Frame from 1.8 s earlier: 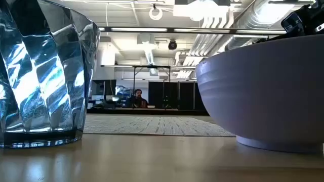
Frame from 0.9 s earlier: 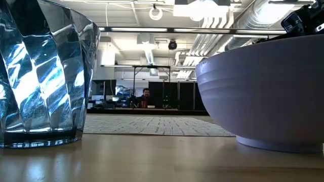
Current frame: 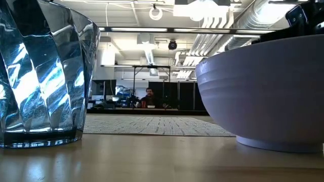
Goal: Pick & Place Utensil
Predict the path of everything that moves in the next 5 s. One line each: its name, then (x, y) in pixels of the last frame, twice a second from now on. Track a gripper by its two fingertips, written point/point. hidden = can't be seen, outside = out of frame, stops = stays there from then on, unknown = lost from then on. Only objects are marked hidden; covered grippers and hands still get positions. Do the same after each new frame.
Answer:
lavender bowl: (285, 91) (285, 91) (285, 91) (285, 91) (285, 91) (294, 90) (301, 89) (301, 89) (303, 89) (299, 78) (253, 45)
right gripper: (260, 52)/(252, 42) (268, 39)/(258, 8) (239, 37)/(237, 15) (217, 43)/(222, 34) (231, 70)/(226, 67) (245, 76)/(229, 72) (250, 78)/(236, 75) (252, 81)/(242, 78) (251, 80)/(245, 78) (258, 66)/(253, 65) (248, 28)/(243, 28)

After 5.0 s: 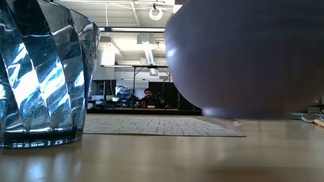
lavender bowl: (253, 45) (175, 51) (129, 75) (112, 94) (108, 101) (108, 102) (108, 102) (105, 102) (102, 102) stops
right gripper: (248, 28)/(243, 28) (195, 47)/(196, 48) (153, 72)/(156, 74) (134, 87)/(137, 89) (127, 89)/(136, 91) (145, 82)/(153, 83) (147, 93)/(152, 95) (144, 87)/(149, 90) (140, 76)/(147, 81) (130, 73)/(138, 84) (120, 71)/(129, 87)

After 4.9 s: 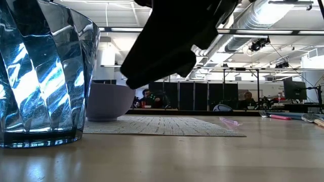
blue faceted glass: (38, 72) (38, 72) (38, 72) (38, 72) (35, 72) (32, 71) (19, 70) (7, 67) (3, 64) (15, 61) (80, 54)
right gripper: (123, 71)/(131, 86) (108, 73)/(124, 90) (94, 75)/(118, 94) (78, 77)/(110, 97) (55, 78)/(93, 97) (31, 79)/(77, 96) (5, 78)/(56, 94) (0, 66)/(38, 88) (0, 49)/(26, 80) (12, 46)/(35, 75) (75, 43)/(95, 64)

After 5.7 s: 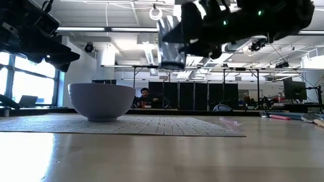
blue faceted glass: (172, 43) (172, 73) (173, 96) (174, 98) stops
pink wrapped straw: (229, 122) (229, 122) (229, 122) (229, 122) (229, 122) (229, 122) (229, 122) (230, 122) (234, 122) (250, 121) (260, 122)
right gripper: (163, 39)/(178, 50) (163, 70)/(178, 76) (164, 93)/(178, 95) (167, 99)/(182, 101) (177, 104)/(193, 106) (201, 109)/(220, 111) (215, 115)/(231, 116) (222, 119)/(232, 119) (226, 120)/(235, 120) (229, 121)/(233, 120) (232, 121)/(234, 120)

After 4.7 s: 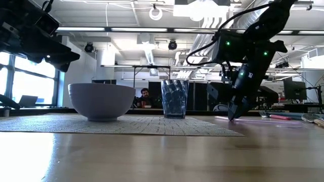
pink wrapped straw: (256, 121) (262, 122) (249, 103) (236, 85) (201, 49) (179, 48) (173, 67) (170, 80) (168, 85) (166, 83) (166, 83)
right gripper: (230, 121)/(232, 120) (233, 121)/(236, 120) (223, 94)/(226, 93) (213, 66)/(215, 66) (192, 25)/(195, 26) (176, 22)/(178, 23) (169, 44)/(172, 46) (184, 47)/(189, 49) (219, 60)/(227, 62) (260, 86)/(269, 88) (301, 109)/(313, 108)

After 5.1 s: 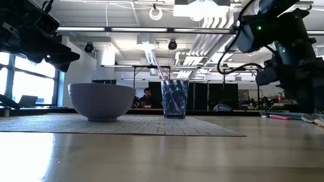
wooden-handled utensil: (317, 121) (317, 121) (317, 121) (317, 121) (317, 122) (315, 122) (308, 122) (301, 122) (297, 122) (295, 122) (293, 122)
right gripper: (309, 114)/(322, 111) (311, 116)/(323, 113) (316, 116)/(323, 115) (319, 119)/(323, 118) (320, 124)/(323, 122) (317, 127)/(322, 124) (307, 127)/(317, 123) (298, 126)/(313, 122) (292, 126)/(308, 121) (290, 125)/(303, 121) (288, 125)/(299, 121)

